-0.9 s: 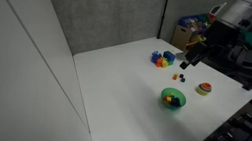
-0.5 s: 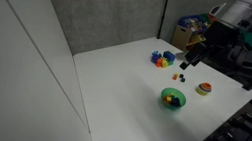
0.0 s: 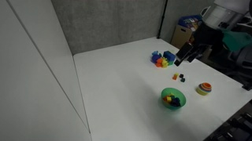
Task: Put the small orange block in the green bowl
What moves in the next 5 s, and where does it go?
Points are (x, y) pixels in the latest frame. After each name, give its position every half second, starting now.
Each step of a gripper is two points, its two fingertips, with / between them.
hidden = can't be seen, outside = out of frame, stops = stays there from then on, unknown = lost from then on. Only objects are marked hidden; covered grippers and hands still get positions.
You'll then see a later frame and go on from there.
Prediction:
small orange block: (174, 78) (174, 78) (174, 78) (174, 78) (174, 78) (174, 78) (174, 78) (174, 78) (174, 78) (172, 78) (165, 76)
gripper: (189, 62)/(177, 65) (185, 58)/(173, 60) (185, 62)/(173, 65) (181, 66)/(171, 69) (179, 65)/(169, 68) (178, 70)/(168, 73) (178, 74)/(169, 77) (178, 76)/(169, 77) (178, 78)/(170, 79) (174, 78)/(171, 78) (166, 76)/(163, 77)

